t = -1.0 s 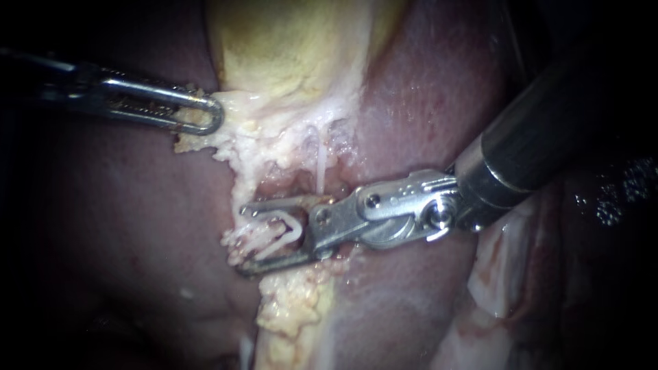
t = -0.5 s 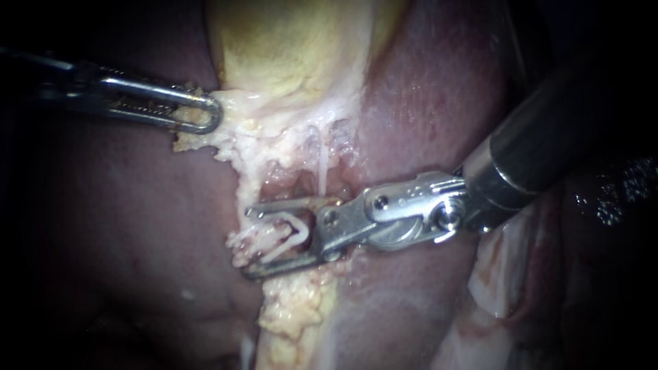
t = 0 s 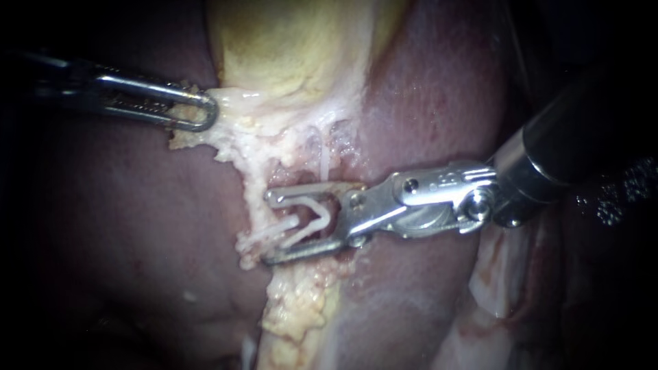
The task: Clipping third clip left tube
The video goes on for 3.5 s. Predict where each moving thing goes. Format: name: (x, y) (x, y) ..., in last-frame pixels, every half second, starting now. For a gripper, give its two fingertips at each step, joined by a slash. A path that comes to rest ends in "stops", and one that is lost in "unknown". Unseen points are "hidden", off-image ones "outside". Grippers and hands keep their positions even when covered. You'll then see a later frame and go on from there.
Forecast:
white surgical clip: (299, 222) (307, 215) (291, 212) (277, 210) (267, 209) (256, 208) (250, 204) (247, 198)
right gripper: (266, 194)/(262, 259) (275, 190)/(273, 251) (260, 189)/(257, 247) (246, 188)/(242, 244) (233, 188)/(229, 241) (219, 188)/(216, 238) (212, 188)/(209, 226) (209, 187)/(207, 208)

